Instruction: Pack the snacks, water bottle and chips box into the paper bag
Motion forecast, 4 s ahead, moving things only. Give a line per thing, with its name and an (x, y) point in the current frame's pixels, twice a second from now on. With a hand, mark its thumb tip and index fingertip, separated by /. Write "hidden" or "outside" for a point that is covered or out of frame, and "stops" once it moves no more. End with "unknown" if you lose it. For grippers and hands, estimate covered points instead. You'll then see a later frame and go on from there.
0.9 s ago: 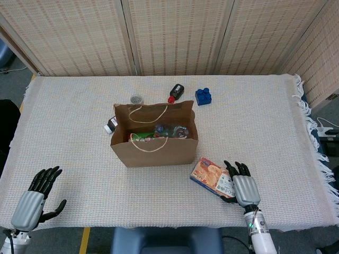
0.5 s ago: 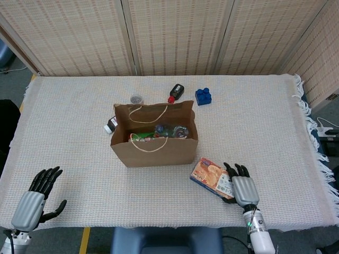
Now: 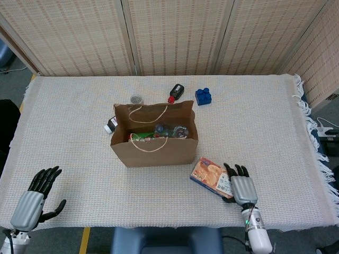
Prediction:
orange and blue snack box: (213, 178) (216, 173) (230, 153) (207, 119) (184, 97) (164, 99) (155, 123) (154, 142) (154, 145)
right robot hand: (222, 198)/(224, 164) (224, 191)/(227, 159) (235, 176)/(245, 139) (213, 146)/(227, 106) (191, 127)/(205, 85) (169, 127)/(183, 86) (158, 135)/(169, 92) (168, 131)/(182, 85) (215, 145)/(224, 110)

